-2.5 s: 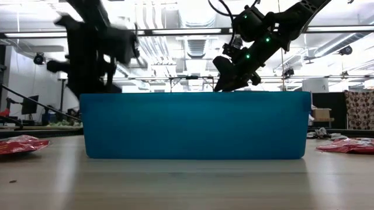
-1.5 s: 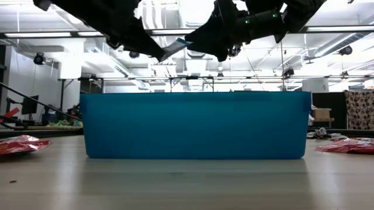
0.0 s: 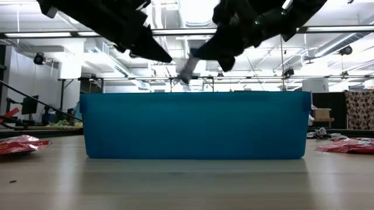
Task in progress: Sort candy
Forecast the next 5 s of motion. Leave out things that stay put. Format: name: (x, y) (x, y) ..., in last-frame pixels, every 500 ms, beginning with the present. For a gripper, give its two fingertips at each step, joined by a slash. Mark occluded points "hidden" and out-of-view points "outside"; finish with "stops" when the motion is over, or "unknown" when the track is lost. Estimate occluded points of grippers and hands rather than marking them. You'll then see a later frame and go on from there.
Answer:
robot's left gripper: (167, 59)/(170, 60) (155, 63)/(157, 65) (147, 55)/(148, 56) (144, 55)/(145, 58) (140, 61)/(140, 62) (137, 67)/(137, 67) (136, 69)/(137, 69) (137, 67)/(138, 67) stops
robot's right gripper: (196, 58)/(196, 58) (220, 72)/(219, 73) (220, 63)/(216, 71) (232, 61)/(230, 70) (255, 81)/(257, 82) (296, 104)/(303, 102) (322, 122)/(330, 118) (322, 134)/(333, 131) (319, 135)/(322, 134) (315, 131)/(316, 131) (294, 110)/(295, 109)

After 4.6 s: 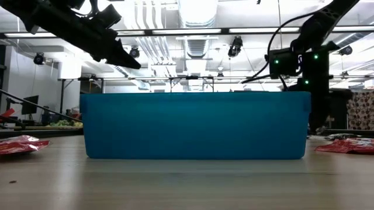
small dark wrapped candy: (319, 130) hidden (219, 45) (212, 26) (207, 28) (203, 31) (186, 50) (176, 83) hidden hidden hidden
robot's left gripper: (138, 66)/(139, 67) (138, 66)/(139, 66) (138, 66)/(140, 65) (138, 67)/(140, 65) (138, 67)/(140, 65) (138, 67)/(140, 65) (138, 67)/(140, 65) (127, 65)/(129, 63) (107, 64)/(106, 58) (77, 77)/(70, 66) (46, 114)/(20, 103)
robot's right gripper: (315, 128)/(316, 127) (285, 101)/(286, 101) (213, 33)/(213, 33) (212, 25)/(213, 25) (206, 29)/(206, 29) (202, 37)/(202, 37) (188, 48)/(188, 48) (180, 94)/(181, 95) (187, 81)/(191, 86) (211, 58)/(213, 64) (228, 56)/(227, 62)

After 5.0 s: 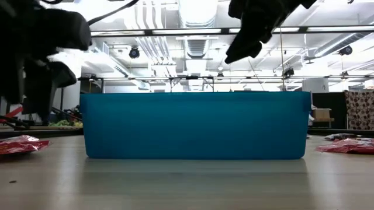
red candy packet: (21, 145) (20, 148) (19, 151) (19, 148) (27, 125) (43, 76) (119, 32) (166, 40) (190, 49) (200, 52) (217, 71)
robot's left gripper: (46, 114)/(20, 103) (38, 148)/(11, 151) (33, 153)/(20, 156) (22, 144)/(18, 144) (31, 137)/(27, 137) (66, 72)/(63, 70) (119, 25)/(119, 24) (169, 30)/(169, 30) (189, 38)/(190, 38) (182, 36)/(185, 37) (171, 44)/(175, 45)
robot's right gripper: (228, 56)/(227, 62) (231, 57)/(230, 64) (231, 57)/(230, 63) (231, 56)/(230, 63) (230, 58)/(229, 63) (229, 57)/(228, 63) (205, 39)/(206, 45) (191, 37)/(192, 43) (182, 53)/(183, 55) (189, 59)/(190, 59) (221, 85)/(221, 85)

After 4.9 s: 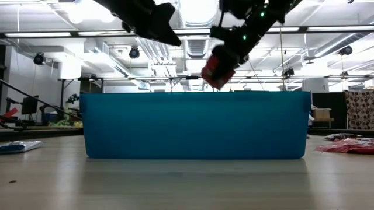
silver and blue candy packet: (18, 147) (18, 147) (18, 147) (18, 147) (19, 144) (21, 137) (23, 131) (114, 22) (152, 23) (163, 36) (169, 39)
robot's left gripper: (174, 42)/(178, 43) (129, 64)/(131, 64) (76, 85)/(77, 84) (27, 116)/(38, 117) (24, 131)/(45, 135) (16, 147)/(31, 152) (26, 134)/(28, 135) (118, 23)/(118, 21) (160, 13)/(160, 13) (164, 34)/(165, 34) (175, 28)/(176, 28)
robot's right gripper: (215, 80)/(216, 80) (233, 105)/(235, 105) (227, 101)/(233, 100) (226, 101)/(232, 100) (224, 100)/(229, 100) (223, 100)/(229, 99) (223, 100)/(229, 99) (201, 84)/(205, 87) (178, 34)/(179, 39) (174, 15)/(175, 23) (174, 20)/(176, 30)

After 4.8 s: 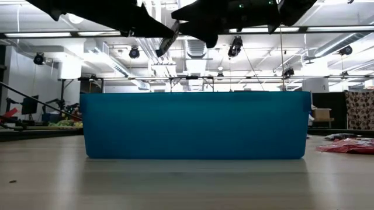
silver and blue candy packet: (168, 39) (171, 40) (192, 56) (218, 76) hidden hidden hidden hidden hidden hidden hidden
robot's left gripper: (171, 34)/(171, 34) (176, 32)/(177, 31) (172, 39)/(174, 38) (160, 46)/(163, 45) (158, 47)/(161, 45) (148, 65)/(152, 62) (148, 65)/(152, 62) (147, 66)/(151, 63) (148, 66)/(151, 64) (146, 69)/(149, 67) (146, 69)/(149, 67)
robot's right gripper: (174, 19)/(176, 29) (175, 22)/(176, 27) (180, 26)/(180, 31) (220, 80)/(219, 83) (220, 72)/(218, 79) (245, 73)/(244, 77) (279, 102)/(282, 102) (319, 117)/(323, 116) (338, 105)/(334, 111) (337, 117)/(324, 120) (353, 148)/(340, 146)

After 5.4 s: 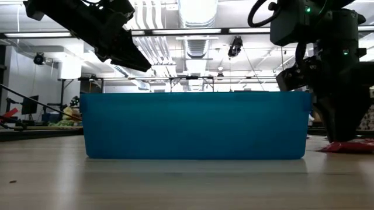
red candy packet: (349, 146) (327, 134) (311, 137) (294, 141) hidden hidden hidden hidden hidden hidden hidden
robot's left gripper: (146, 69)/(149, 67) (146, 69)/(149, 67) (146, 69)/(149, 67) (146, 69)/(149, 67) (145, 70)/(149, 68) (145, 70)/(148, 68) (145, 70)/(148, 68) (133, 60)/(134, 58) (110, 63)/(109, 59) (71, 65)/(64, 55) outside
robot's right gripper: (339, 150)/(337, 150) (312, 118)/(312, 118) (291, 91)/(291, 91) (293, 95)/(290, 96) (303, 143)/(295, 138) (294, 145)/(293, 143) (284, 110)/(283, 110) (241, 88)/(241, 88) (231, 109)/(236, 109) (225, 94)/(232, 93) (221, 65)/(227, 65)

